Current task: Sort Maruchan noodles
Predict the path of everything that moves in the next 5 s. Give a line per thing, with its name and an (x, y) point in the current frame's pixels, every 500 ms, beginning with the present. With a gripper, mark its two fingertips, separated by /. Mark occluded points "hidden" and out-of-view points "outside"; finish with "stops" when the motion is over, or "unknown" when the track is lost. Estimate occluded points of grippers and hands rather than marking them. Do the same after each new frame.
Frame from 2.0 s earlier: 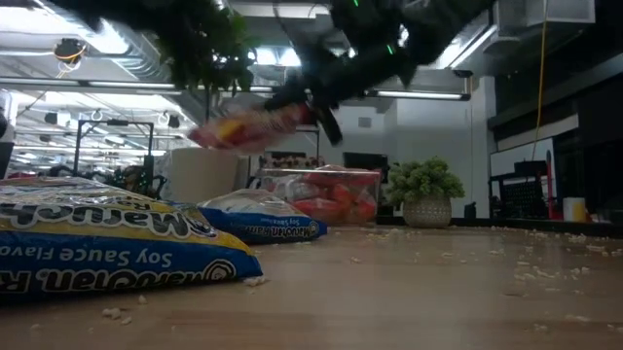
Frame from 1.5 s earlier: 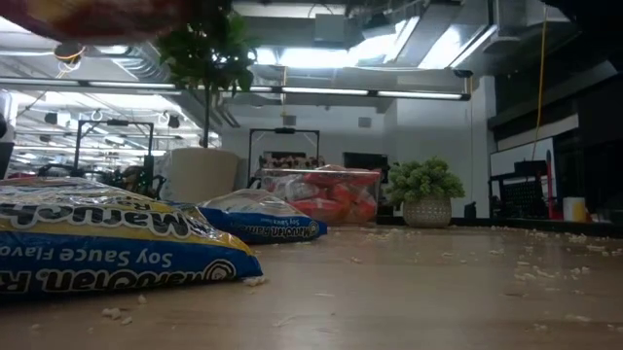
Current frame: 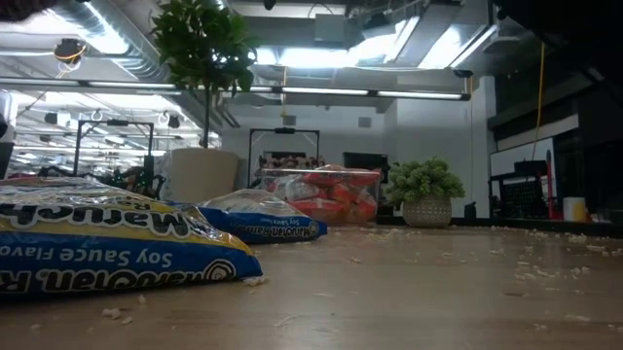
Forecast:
blue soy sauce ramen packet: (253, 218) (253, 218) (253, 218) (253, 218) (253, 218) (253, 218) (253, 218) (254, 216) (251, 215) (249, 212) (245, 199)
robot's left gripper: outside outside outside (184, 17)/outside (221, 103)/(225, 87) (213, 149)/(215, 136) (202, 203)/(205, 193) (190, 249)/(192, 241) (186, 252)/(190, 245) (190, 251)/(195, 243) (201, 208)/(204, 194)
robot's right gripper: outside outside outside (293, 83)/(287, 85) (409, 67)/(398, 72) (333, 85)/(340, 99) (297, 167)/(316, 183) (291, 177)/(312, 192) (268, 205)/(290, 227) (254, 195)/(265, 214) (258, 197)/(258, 198)

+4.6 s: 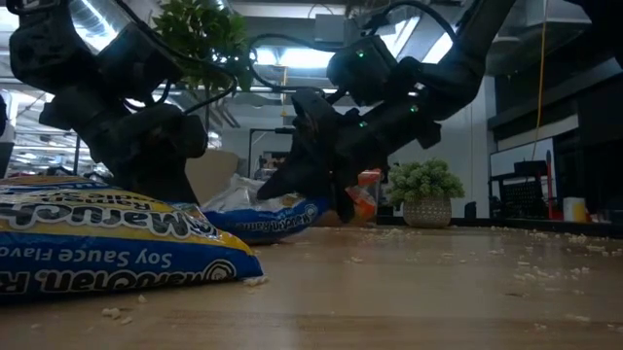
blue soy sauce ramen packet: (249, 211) (244, 195) (322, 112) (538, 49) hidden hidden hidden hidden hidden hidden hidden
robot's left gripper: (192, 249)/(196, 241) (207, 177)/(210, 160) (212, 110)/(212, 89) (212, 109)/(212, 89) (214, 111)/(216, 91) (216, 112)/(217, 92) (216, 113)/(217, 93) (210, 126)/(212, 108) (209, 129)/(212, 111) (210, 129)/(213, 112) (214, 133)/(217, 117)
robot's right gripper: (256, 199)/(263, 211) (259, 186)/(260, 186) (327, 102)/(327, 103) (541, 13)/(541, 13) outside outside outside outside outside outside outside

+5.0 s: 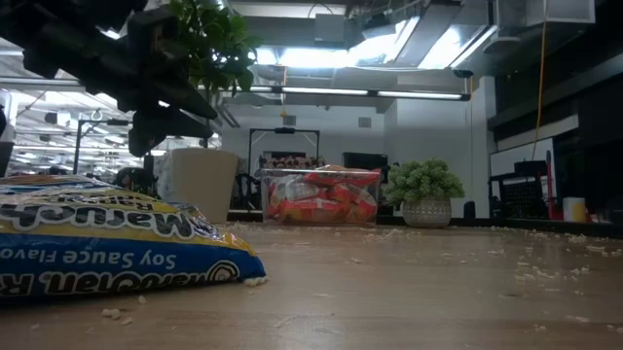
blue soy sauce ramen packet: (106, 241) (106, 241) (106, 241) (106, 241) (106, 241) (106, 242) (107, 245) (124, 239) (146, 230) (170, 224) (195, 197)
robot's left gripper: (213, 133)/(217, 117) (215, 135)/(219, 120) (215, 135)/(220, 120) (212, 93)/(213, 72) (161, 93)/(153, 70) (151, 139)/(135, 116) (119, 203)/(86, 184) (188, 233)/(177, 219) (186, 236)/(176, 222) (180, 229)/(169, 212) (224, 111)/(219, 83)
robot's right gripper: outside outside outside outside outside (239, 65)/(217, 45) (244, 113)/(218, 82) (253, 127)/(224, 89) (231, 251)/(214, 183) (215, 261)/(210, 216) (226, 212)/(225, 209)

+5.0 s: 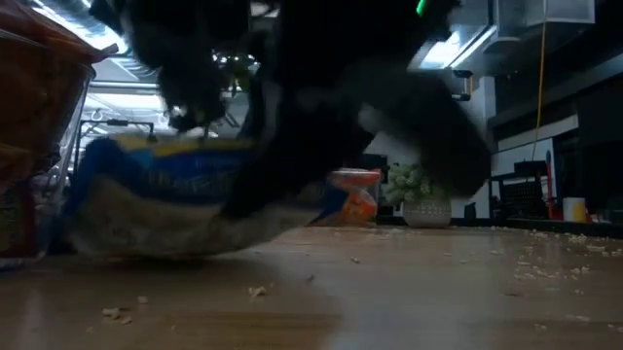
blue soy sauce ramen packet: (195, 197) (472, 24) hidden hidden hidden hidden hidden hidden hidden hidden hidden
robot's left gripper: (224, 111)/(219, 83) (242, 19)/outside (250, 32)/(248, 8) (262, 55)/(266, 36) (265, 61)/(269, 44) (265, 63)/(269, 46) (265, 62)/(269, 45) (264, 61)/(269, 43) (259, 53)/(261, 32) (152, 99)/(151, 92) (100, 209)/(100, 209)
robot's right gripper: (226, 212)/(225, 209) outside outside outside outside outside outside outside outside outside (326, 4)/(327, 20)

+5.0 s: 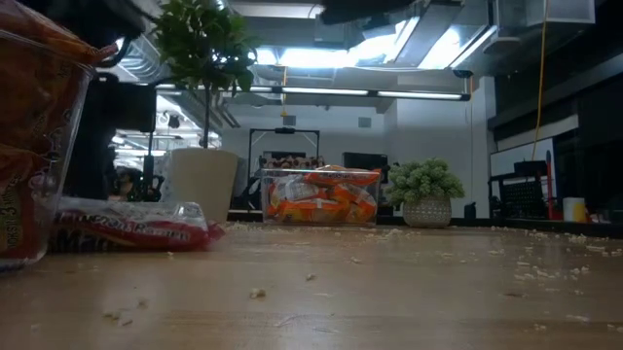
dark red roast beef ramen packet: (125, 226) (129, 221) (125, 219) (128, 219) (131, 220) (129, 193) (126, 122) (123, 51) (63, 2) hidden hidden
robot's left gripper: (100, 209)/(100, 209) (89, 230)/(89, 230) (93, 236)/(93, 236) (102, 235)/(102, 235) (119, 229)/(119, 229) (129, 226)/(129, 226) (148, 150)/(148, 149) outside outside outside outside
robot's right gripper: (326, 4)/(327, 20) (243, 96)/(258, 111) (210, 157)/(236, 180) (216, 183)/(244, 202) (176, 206)/(209, 227) (188, 221)/(196, 226) (181, 201)/(181, 202) (208, 94)/(209, 94) outside outside outside

